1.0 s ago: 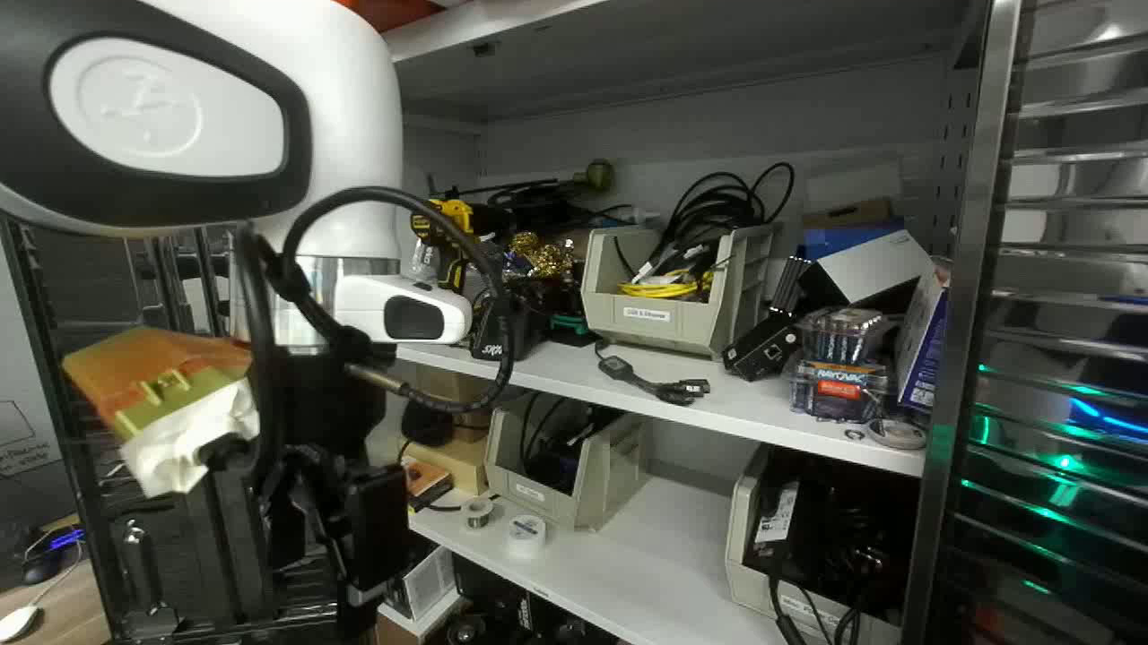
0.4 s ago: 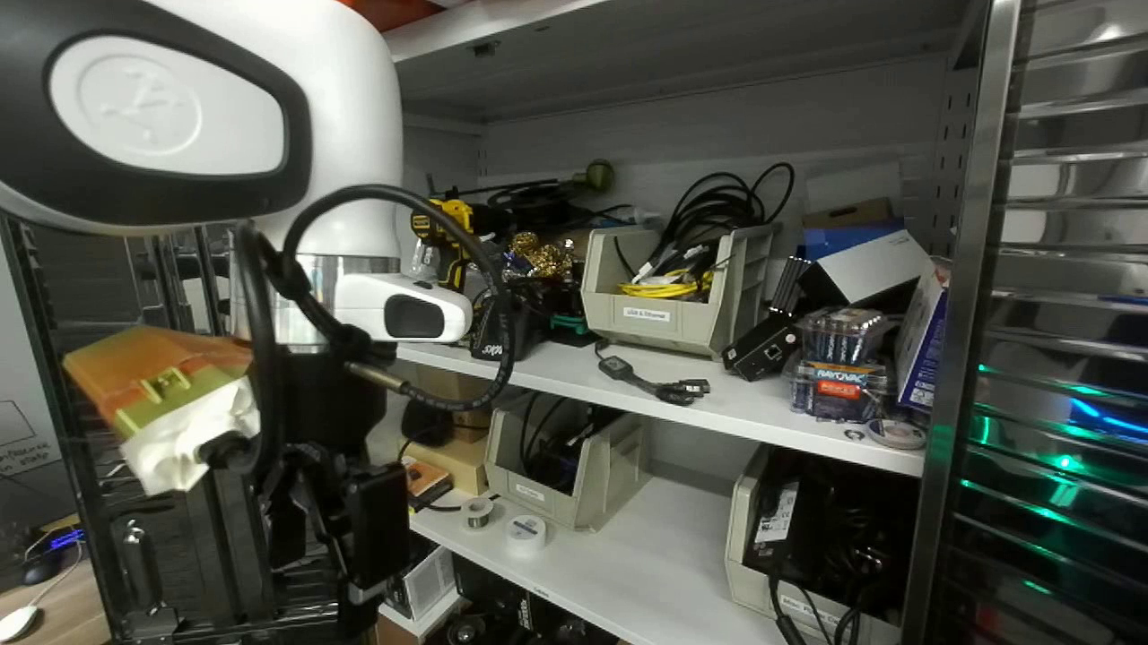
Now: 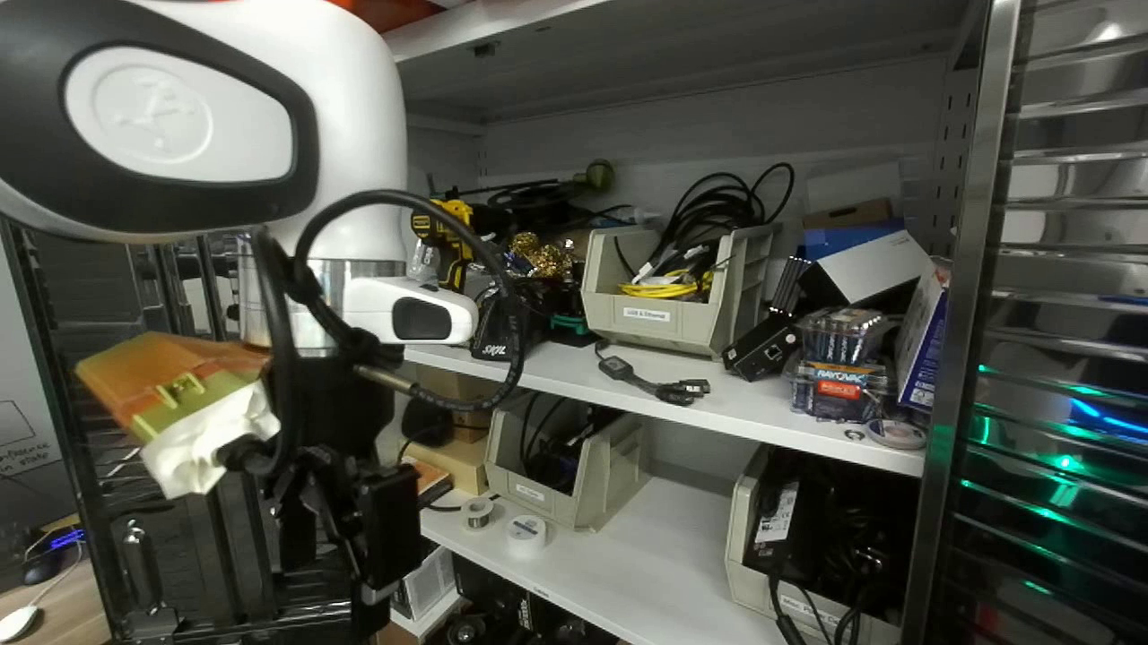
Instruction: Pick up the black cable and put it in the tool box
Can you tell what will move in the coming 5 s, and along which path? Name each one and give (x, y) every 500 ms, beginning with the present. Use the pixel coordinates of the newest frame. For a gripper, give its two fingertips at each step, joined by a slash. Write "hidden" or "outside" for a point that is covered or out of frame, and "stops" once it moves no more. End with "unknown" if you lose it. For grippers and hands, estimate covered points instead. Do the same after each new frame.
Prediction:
gripper: (370, 626)/(302, 567) (558, 538)/(465, 518) (685, 451)/(590, 466) (671, 365)/(596, 397) (652, 357)/(589, 389) (636, 352)/(582, 380) (646, 354)/(594, 380) (640, 370)/(610, 386) (644, 376)/(623, 387) (670, 365)/(649, 381) (646, 380)/(623, 399)

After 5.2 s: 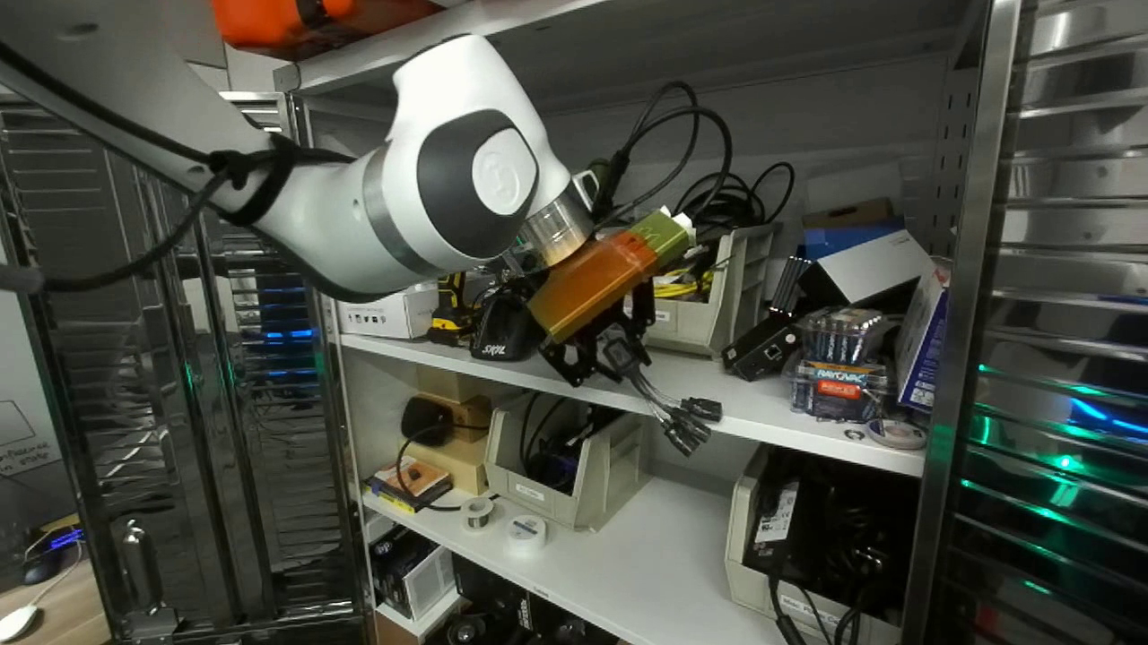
black multi-connector cable: (660, 398) (657, 374) (657, 342) (652, 262) (655, 237) (639, 251) stops
gripper: (642, 363)/(618, 383) (647, 341)/(621, 359) (654, 300)/(627, 311) (658, 212)/(632, 220) (666, 183)/(641, 186) (625, 235)/(602, 235) (648, 216)/(598, 220) (644, 164)/(591, 171) (679, 190)/(618, 201) (692, 282)/(616, 289) (540, 338)/(462, 336)

